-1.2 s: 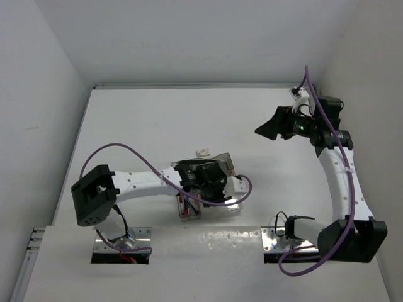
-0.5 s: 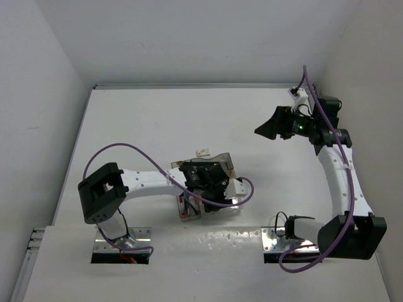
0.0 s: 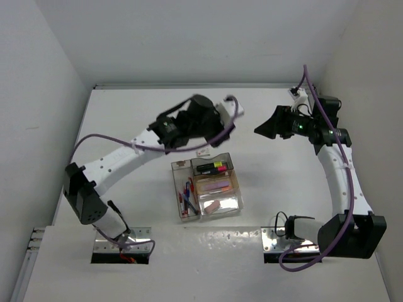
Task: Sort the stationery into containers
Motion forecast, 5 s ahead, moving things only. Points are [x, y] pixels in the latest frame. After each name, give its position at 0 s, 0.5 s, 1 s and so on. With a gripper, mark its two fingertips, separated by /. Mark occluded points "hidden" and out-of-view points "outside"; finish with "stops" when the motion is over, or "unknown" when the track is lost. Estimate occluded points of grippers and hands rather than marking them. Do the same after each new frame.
small white staple box: [203, 152] [203, 152] [203, 152] [203, 152] [203, 152] hidden hidden hidden hidden hidden [229, 203]
robot's left gripper: [224, 129]/[230, 138] [198, 131]/[207, 141] [198, 137]/[204, 147] [198, 142]/[204, 154] [201, 146]/[204, 155] [199, 143]/[201, 148] [211, 131]/[214, 137] [217, 194]/[218, 201] [230, 200]/[231, 206] [230, 191]/[233, 210] [216, 105]/[227, 123]
robot's right gripper: [256, 129]/[266, 128] [255, 130]/[266, 129] [255, 131]/[265, 130] [254, 131]/[265, 131] [254, 131]/[265, 131] [254, 132]/[265, 133] [256, 133]/[266, 133] [260, 140]/[271, 140] [262, 145]/[274, 145] [264, 146]/[276, 146] [264, 140]/[280, 140]

